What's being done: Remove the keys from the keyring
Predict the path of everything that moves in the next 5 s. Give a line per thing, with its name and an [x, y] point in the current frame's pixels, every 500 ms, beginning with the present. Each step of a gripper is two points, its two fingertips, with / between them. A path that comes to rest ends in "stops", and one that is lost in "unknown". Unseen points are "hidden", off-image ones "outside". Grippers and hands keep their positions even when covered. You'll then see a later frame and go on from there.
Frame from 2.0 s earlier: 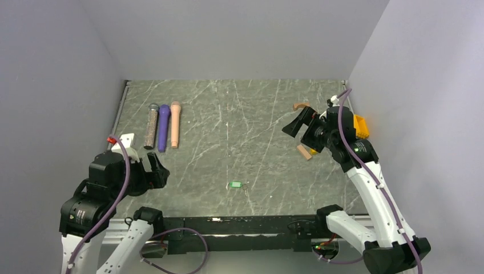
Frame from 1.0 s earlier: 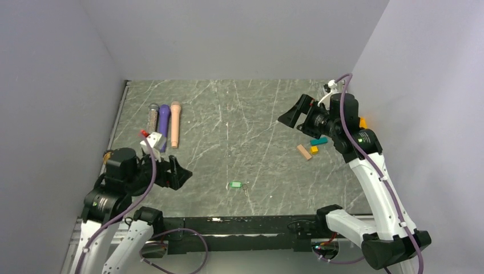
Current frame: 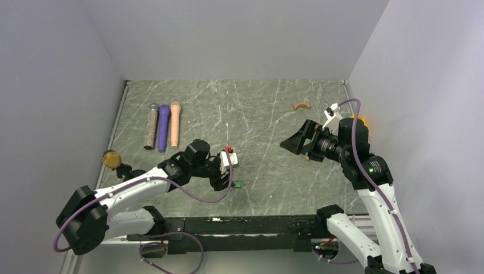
keyring with key and green tag: [237, 185] [237, 185] hidden hidden [237, 185] [237, 183] [248, 161] [251, 148] [251, 140] [250, 141] [248, 143]
robot's left gripper: [232, 171]/[234, 185] [240, 177]/[240, 187] [241, 180]/[241, 189] [243, 180]/[243, 186] [243, 184]/[243, 184] [244, 181]/[244, 181] [247, 160]/[247, 160] [248, 140]/[248, 140] stops
robot's right gripper: [281, 143]/[298, 149] [279, 143]/[296, 149] [278, 143]/[294, 149] [278, 144]/[294, 149] [278, 145]/[295, 150] [278, 145]/[295, 150] [277, 135]/[289, 141] [272, 133]/[280, 137] [254, 138]/[260, 141] [248, 138]/[252, 139] [247, 139]/[249, 140]

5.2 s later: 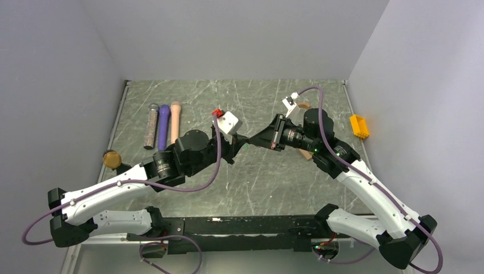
robot's left gripper: [247, 139]/[247, 139] [243, 134]/[252, 143] [246, 138]/[261, 159] [233, 126]/[244, 147] [234, 142]/[241, 158] [241, 136]/[246, 148] [247, 134]/[251, 143] [248, 134]/[251, 140] [249, 135]/[249, 135] [249, 137]/[249, 137] [252, 144]/[252, 144]

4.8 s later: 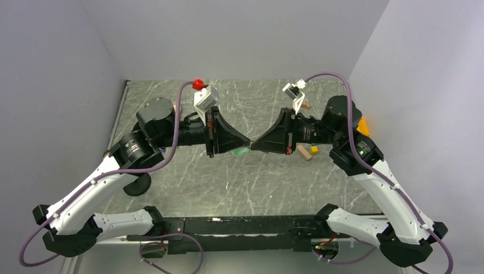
keyring with key and green tag: [244, 150] [244, 157] [247, 161] [248, 162] [249, 162] [247, 155] [242, 132] [238, 123] [239, 119] [239, 114] [239, 108]
robot's left gripper: [250, 142]/[250, 142] [253, 149]/[253, 149] [253, 155]/[253, 155] [252, 162]/[252, 162] [252, 156]/[252, 156] [249, 149]/[249, 149] [242, 124]/[242, 124] [236, 112]/[236, 112] [237, 109]/[237, 109] [238, 106]/[238, 106] [234, 100]/[234, 100]
robot's right gripper: [251, 146]/[251, 145] [253, 151]/[253, 151] [253, 156]/[253, 156] [252, 162]/[252, 161] [250, 161]/[253, 154] [256, 139]/[263, 124] [247, 131]/[251, 123] [246, 123]/[246, 117] [241, 119]/[242, 115] [241, 115]/[242, 111] [247, 120]/[249, 111]

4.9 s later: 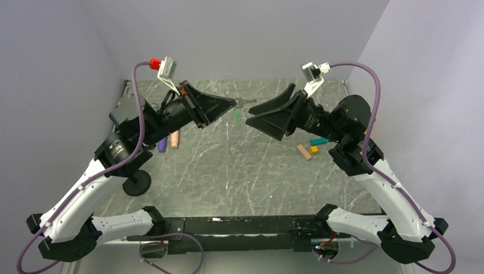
keyring with key and green tag: [239, 108] [235, 104] [232, 108] [233, 112] [231, 111] [231, 112] [232, 115] [228, 119] [228, 125] stops
robot's left gripper: [235, 101]/[235, 101] [232, 97]/[232, 97] [230, 97]/[230, 97] [232, 102]/[232, 102] [231, 102]/[231, 102] [230, 101]/[230, 101] [218, 98]/[228, 100] [219, 97]/[224, 104] [227, 112]/[230, 116] [227, 118]/[228, 119] [228, 119]/[228, 119]
robot's right gripper: [246, 119]/[249, 109] [236, 110]/[238, 106] [233, 103]/[234, 101] [232, 101]/[233, 100] [232, 103]/[232, 102] [233, 102]/[233, 102] [235, 105]/[235, 105] [231, 111]/[231, 110] [231, 116]/[231, 115] stops

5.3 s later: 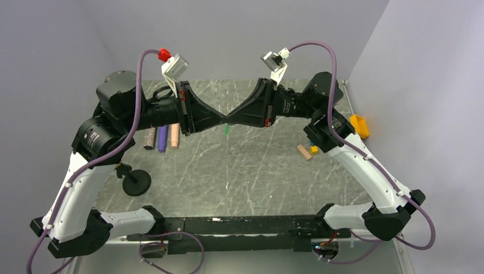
keyring with key and green tag: [227, 127] [225, 128] [224, 128] [224, 128] [225, 133] [225, 134] [228, 134] [225, 150] [222, 164] [218, 174] [214, 172]
robot's left gripper: [226, 118]/[226, 118] [223, 117]/[223, 117] [220, 114]/[222, 116] [212, 106]/[219, 115] [217, 121]/[221, 130] [222, 128]/[223, 132] [223, 133]/[223, 133] [220, 149]/[220, 149] [220, 166]/[220, 166] [215, 173]/[215, 173] [209, 170]/[213, 181]
robot's right gripper: [226, 119]/[226, 117] [224, 118]/[224, 117] [223, 116]/[223, 116] [223, 118]/[223, 118] [224, 124]/[224, 124] [225, 125]/[225, 124] [225, 126]/[225, 126] [223, 143]/[223, 143] [222, 159]/[222, 159] [218, 167]/[218, 166] [214, 174]/[214, 173]

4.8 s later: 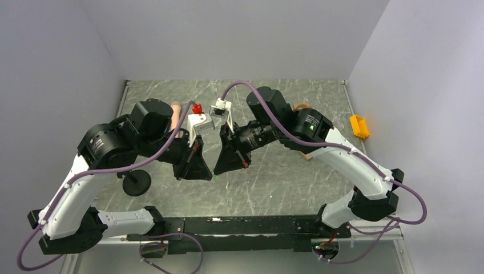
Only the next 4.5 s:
keyring with key and green tag: [215, 177] [215, 152] [218, 123] [216, 121] [217, 128] [215, 133] [214, 132] [210, 128] [214, 128] [217, 136]
robot's left gripper: [211, 177]/[211, 177] [193, 149]/[202, 169] [178, 109]/[182, 121] [189, 100]/[189, 116] [188, 108]/[188, 127] [200, 110]/[201, 123] [204, 113]/[204, 124] [201, 112]/[203, 123] [208, 116]/[210, 126] [213, 118]/[214, 125]
robot's right gripper: [214, 172]/[214, 172] [218, 168]/[218, 168] [223, 111]/[223, 111] [213, 108]/[213, 108] [217, 118]/[217, 118] [215, 121]/[215, 120] stops

